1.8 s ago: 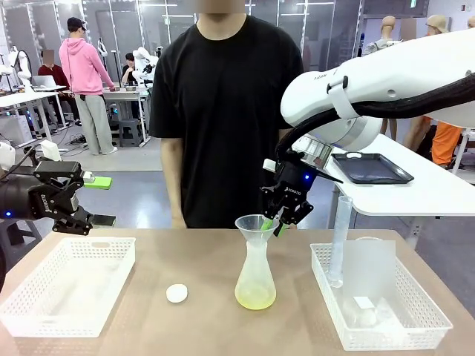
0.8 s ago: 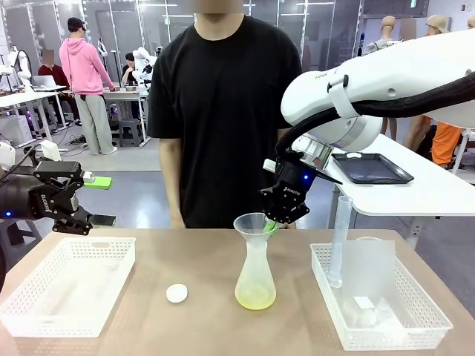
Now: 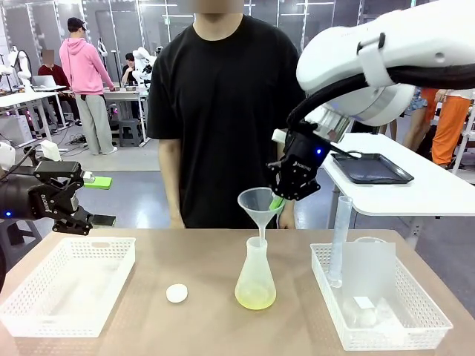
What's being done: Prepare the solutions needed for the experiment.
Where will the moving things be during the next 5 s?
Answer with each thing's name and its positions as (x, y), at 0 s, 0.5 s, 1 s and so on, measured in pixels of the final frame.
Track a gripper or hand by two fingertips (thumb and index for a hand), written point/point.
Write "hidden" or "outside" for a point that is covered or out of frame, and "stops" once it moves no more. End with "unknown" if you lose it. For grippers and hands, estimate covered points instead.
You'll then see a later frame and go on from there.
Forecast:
clear plastic funnel: (261, 209) (271, 188) (294, 180) (340, 193) (386, 207) (390, 217) (380, 242) (366, 276) (364, 285) (374, 298) (376, 302)
conical flask with yellow liquid: (255, 277) (255, 277) (253, 273) (246, 263) (240, 254) (237, 244) (232, 238) (234, 235) (234, 232) (226, 226) (226, 224)
white screw cap: (177, 293) (177, 293) (177, 293) (177, 293) (177, 293) (177, 293) (177, 293) (179, 285) (193, 246) (217, 202) (224, 192)
hand on the left: (185, 234)/(179, 243) (185, 234)/(179, 243) (184, 234)/(179, 242) (184, 234)/(178, 242) (183, 234)/(177, 242) (182, 233)/(176, 241) (181, 233)/(173, 241) (183, 243)/(169, 254) (201, 237)/(186, 256) (218, 195)/(213, 208) (223, 189)/(222, 202)
hand on the right: (281, 228)/(285, 237) (270, 223)/(275, 229) (260, 220)/(265, 226) (250, 220)/(255, 230) (241, 220)/(245, 234) (236, 208)/(236, 226) (231, 203)/(228, 221) (233, 200)/(230, 217) (233, 196)/(232, 216) (226, 191)/(222, 207) (227, 189)/(223, 205)
robot's right gripper: (274, 208)/(274, 208) (282, 181)/(281, 180) (296, 177)/(295, 177) (364, 193)/(363, 193) (414, 217)/(413, 216) (410, 217)/(409, 216) (395, 246)/(394, 246) (379, 282)/(378, 281) (379, 288)/(376, 286) (387, 296)/(367, 285) (388, 297)/(366, 284)

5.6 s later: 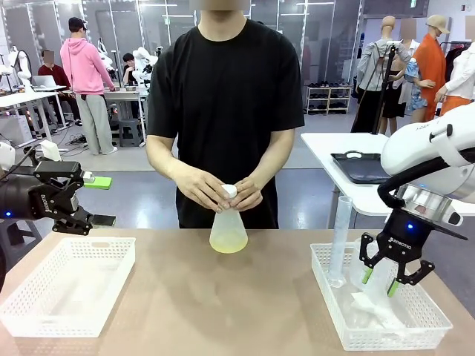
clear plastic funnel: (377, 304) (377, 304) (377, 304) (377, 304) (377, 304) (377, 304) (377, 304) (377, 304) (377, 304) (377, 304) (370, 249)
conical flask with yellow liquid: (229, 222) (224, 241) (220, 262) (217, 281) stops
white screw cap: (227, 191) (221, 209) (218, 230) (216, 248) stops
white perforated basket: (379, 297) (379, 297) (379, 297) (379, 297) (379, 297) (379, 297) (379, 297) (379, 297) (379, 297) (379, 297) (368, 242)
clear graduated cylinder: (339, 243) (339, 243) (339, 243) (339, 243) (339, 243) (339, 243) (339, 243) (339, 243) (339, 243) (339, 243) (339, 200)
large clear beaker: (372, 265) (372, 265) (372, 265) (372, 265) (372, 265) (372, 265) (372, 265) (372, 265) (372, 265) (372, 265) (364, 220)
hand on the left: (226, 193)/(228, 206) (224, 203)/(218, 219) (221, 222)/(211, 239) (216, 236)/(205, 253) (200, 214)/(194, 220) (179, 228)/(173, 236) (190, 232)/(183, 240) (254, 225)/(249, 236) (330, 261)/(323, 277) (397, 330)/(383, 349) (379, 257)/(365, 272)
hand on the right: (231, 188)/(228, 204) (247, 201)/(249, 211) (264, 210)/(267, 217) (276, 214)/(280, 220) (269, 211)/(272, 216) (270, 208)/(272, 213) (275, 206)/(277, 211) (294, 204)/(291, 209) (314, 216)/(308, 221) (331, 238)/(324, 244) (335, 200)/(326, 206)
robot's left gripper: (112, 185)/(115, 219) (112, 185)/(115, 219) (112, 185)/(115, 219) (112, 185)/(115, 219) (112, 185)/(115, 219) (112, 185)/(115, 219) (112, 185)/(115, 219) (113, 183)/(116, 215) (118, 190)/(118, 191) (118, 189)/(118, 188) (125, 190)/(126, 179)
robot's right gripper: (388, 297)/(366, 284) (385, 280)/(363, 267) (374, 218)/(359, 198) (363, 196)/(359, 168) (373, 206)/(373, 162) stops

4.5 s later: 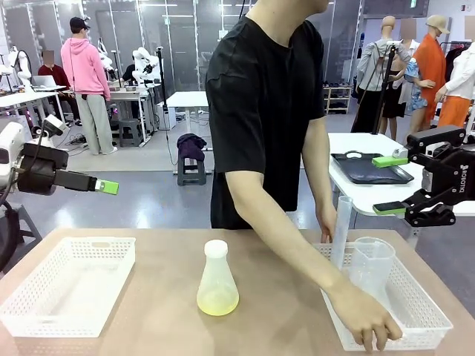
clear plastic funnel: (377, 304) (370, 249) (359, 182) (362, 162) (373, 163) (374, 165) stops
white perforated basket: (379, 297) (368, 242) (354, 176) (358, 155) (370, 157) (371, 160) stops
clear graduated cylinder: (339, 243) (339, 200) (332, 151) (340, 136) (352, 139) (355, 141) stops
large clear beaker: (372, 265) (364, 220) (352, 165) (355, 149) (367, 152) (370, 153) stops
hand on the left: (397, 330)/(383, 349) (379, 257)/(365, 272) (362, 181)/(353, 194) (368, 159)/(361, 171) (376, 160)/(370, 172) (380, 162)/(372, 175) (382, 165)/(374, 177) (382, 165)/(373, 177) (380, 165)/(371, 176) (384, 166)/(378, 174) (385, 168)/(377, 174)
hand on the right: (331, 238)/(324, 244) (335, 200)/(326, 206) (332, 153)/(326, 160) (339, 137)/(334, 144) (352, 140)/(347, 146) (352, 142)/(347, 148) (353, 145)/(347, 150) (352, 145)/(346, 150) (351, 146)/(345, 151) outside outside
robot's left gripper: (118, 189)/(118, 188) (125, 190)/(126, 179) (135, 195)/(149, 174) (132, 191)/(145, 170) (164, 208)/(179, 185) (189, 234)/(211, 212) (188, 233)/(210, 212) (190, 244)/(212, 224) (192, 252)/(216, 233) (194, 257)/(218, 239) (197, 263)/(222, 247)

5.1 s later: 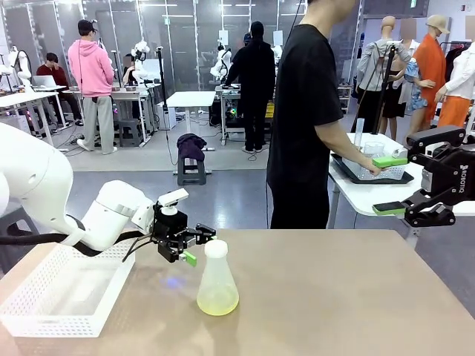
conical flask with yellow liquid: (217, 281) (217, 281) (217, 281) (217, 281) (217, 281) (219, 279) (217, 278) (211, 270) (190, 248) (139, 225) (84, 232)
white screw cap: (216, 248) (216, 248) (216, 248) (216, 248) (216, 248) (219, 245) (215, 245) (209, 236) (188, 214) (132, 190) (70, 197)
robot's left gripper: (198, 265)/(223, 248) (206, 263)/(231, 246) (205, 263)/(230, 246) (213, 275)/(239, 258) (223, 276)/(242, 261) (231, 269)/(237, 264) (231, 268)/(237, 263) (229, 264)/(234, 259) (209, 239)/(216, 234) (154, 209)/(161, 204) (91, 212)/(97, 206)

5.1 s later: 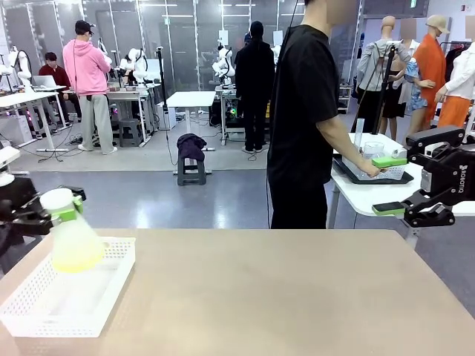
conical flask with yellow liquid: (73, 234) (65, 257) (73, 263) (76, 268) (78, 274) (80, 276) stops
white screw cap: (57, 200) (48, 223) (61, 232) (66, 237) (69, 243) (71, 246) stops
robot's left gripper: (82, 216)/(88, 210) (73, 237)/(78, 231) (84, 245)/(87, 239) (88, 251)/(92, 245) (91, 257)/(95, 252) (87, 263)/(96, 247) (75, 272)/(91, 248) (68, 276)/(84, 251) (69, 276)/(85, 252) (63, 276)/(79, 252) (11, 273)/(33, 249)

